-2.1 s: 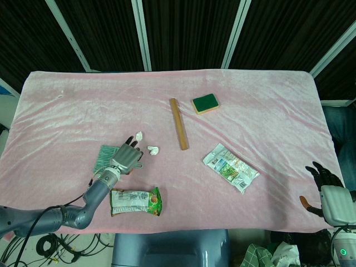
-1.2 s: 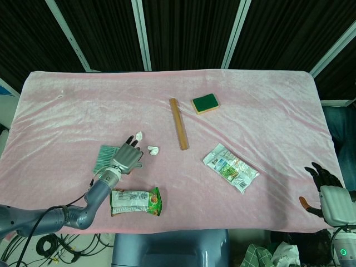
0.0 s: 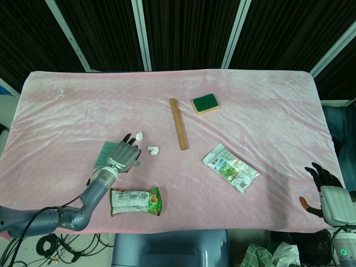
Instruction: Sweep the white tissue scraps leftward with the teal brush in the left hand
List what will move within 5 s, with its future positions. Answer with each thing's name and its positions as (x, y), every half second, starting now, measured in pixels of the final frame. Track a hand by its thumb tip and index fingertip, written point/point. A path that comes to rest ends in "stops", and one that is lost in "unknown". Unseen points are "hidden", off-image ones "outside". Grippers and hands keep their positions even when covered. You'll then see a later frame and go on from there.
teal hand brush: (116, 157) (111, 144) (112, 131) (115, 122) (128, 123) (132, 127) (141, 132) (152, 136) (163, 139) (161, 132) (143, 127)
white tissue scrap: (139, 136) (139, 136) (139, 136) (139, 136) (139, 136) (139, 136) (139, 136) hidden hidden (163, 142) (162, 141)
white tissue scrap: (153, 150) (153, 150) (153, 150) (153, 150) (153, 150) (153, 150) (153, 150) (153, 150) (156, 152) (161, 154) (161, 154)
left robot hand: (131, 166)/(137, 158) (120, 148)/(122, 139) (107, 129)/(108, 120) (108, 118)/(110, 111) (123, 119)/(125, 112) (137, 127)/(140, 119) (148, 135)/(151, 128) (158, 140)/(161, 134) (167, 143)/(170, 136) (155, 133)/(158, 125) (137, 128)/(140, 120)

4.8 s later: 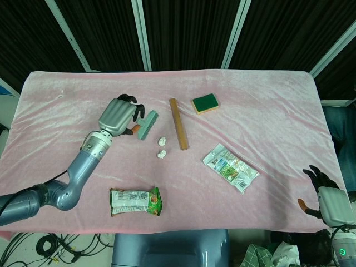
teal hand brush: (147, 125) (138, 131) (146, 135) (161, 140) (169, 142) (181, 146) (185, 152) (178, 158) (174, 159) (171, 158) (165, 150)
white tissue scrap: (161, 154) (161, 154) (161, 154) (161, 154) (166, 156) (169, 158) (169, 157) (169, 157) (169, 157) hidden hidden
left robot hand: (139, 126)/(142, 118) (134, 131)/(137, 124) (149, 137)/(152, 130) (165, 143)/(169, 136) (168, 143)/(172, 136) (175, 145)/(177, 137) (180, 150)/(181, 142) (174, 154)/(175, 146) (170, 154)/(170, 147) (165, 152)/(166, 144) (154, 144)/(154, 136)

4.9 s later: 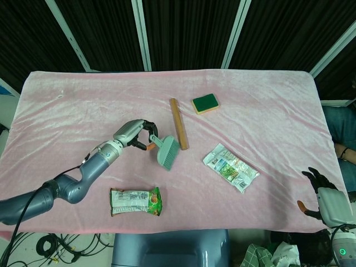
teal hand brush: (166, 151) (162, 147) (146, 141) (131, 133) (146, 135) (161, 139) (165, 151) (154, 148) (136, 141) (127, 132) (116, 127)
white tissue scrap: hidden hidden hidden (149, 138) (149, 138) (148, 138) (145, 139) (144, 139) hidden hidden (133, 136)
white tissue scrap: hidden hidden (163, 147) (163, 143) (163, 143) (163, 143) hidden hidden hidden (144, 133) (146, 132)
left robot hand: (155, 145)/(156, 137) (147, 141)/(148, 133) (127, 137)/(128, 130) (119, 129)/(119, 121) (139, 132)/(140, 124) (157, 138)/(158, 129) (158, 146)/(159, 137) (141, 143)/(142, 135) (120, 137)/(120, 129) (116, 129)/(115, 122) (109, 126)/(109, 118)

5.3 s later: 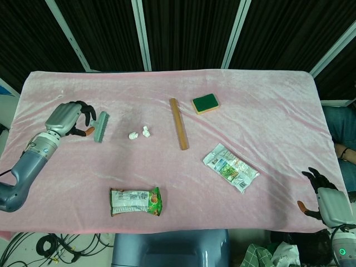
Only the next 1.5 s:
teal hand brush: (100, 126) (95, 136) (108, 138) (117, 141)
left robot hand: (94, 128)/(95, 120) (97, 134)/(97, 127) (106, 143)/(110, 128) (104, 146)/(110, 120)

